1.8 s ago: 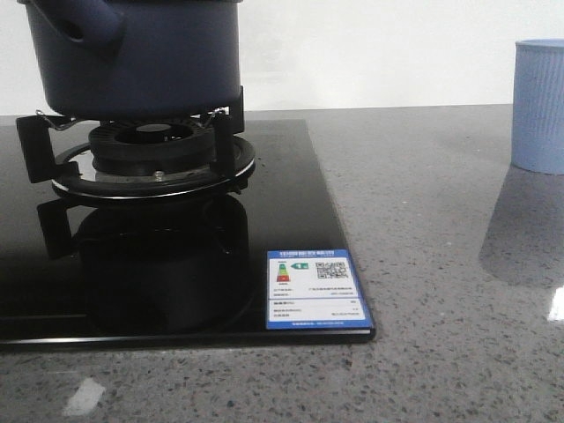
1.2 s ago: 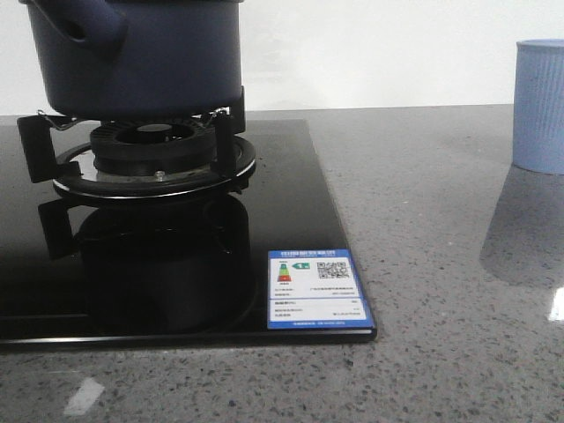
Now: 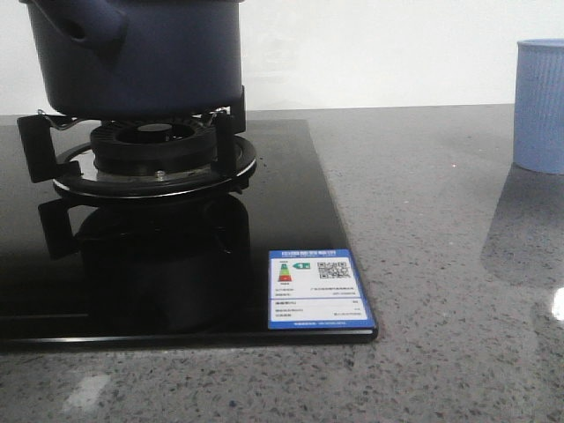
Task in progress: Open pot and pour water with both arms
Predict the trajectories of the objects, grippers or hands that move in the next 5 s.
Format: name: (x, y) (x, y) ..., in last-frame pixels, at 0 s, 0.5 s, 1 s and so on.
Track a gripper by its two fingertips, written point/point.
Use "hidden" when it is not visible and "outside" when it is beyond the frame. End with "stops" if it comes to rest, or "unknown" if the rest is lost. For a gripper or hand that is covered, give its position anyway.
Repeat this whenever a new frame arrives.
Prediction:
light blue ribbed cup: (541, 107) (541, 107) (542, 106) (547, 99) (548, 69) (478, 20) hidden hidden hidden hidden hidden
right black gripper: outside (532, 105)/(561, 83) (516, 112)/(552, 92) (522, 103)/(556, 91) (525, 80)/(558, 68) outside outside outside outside outside outside

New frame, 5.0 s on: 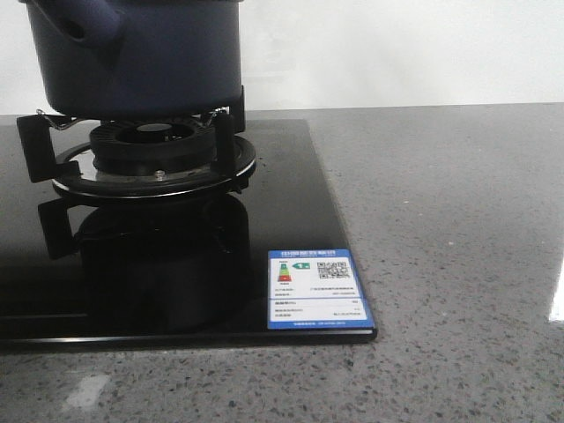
light blue ribbed cup: hidden hidden hidden hidden hidden (545, 63) (538, 97) (535, 105) stops
right black gripper: outside outside outside outside outside (533, 76)/(558, 65) (520, 115)/(550, 100) (513, 122)/(551, 104) (516, 111)/(557, 93) outside outside

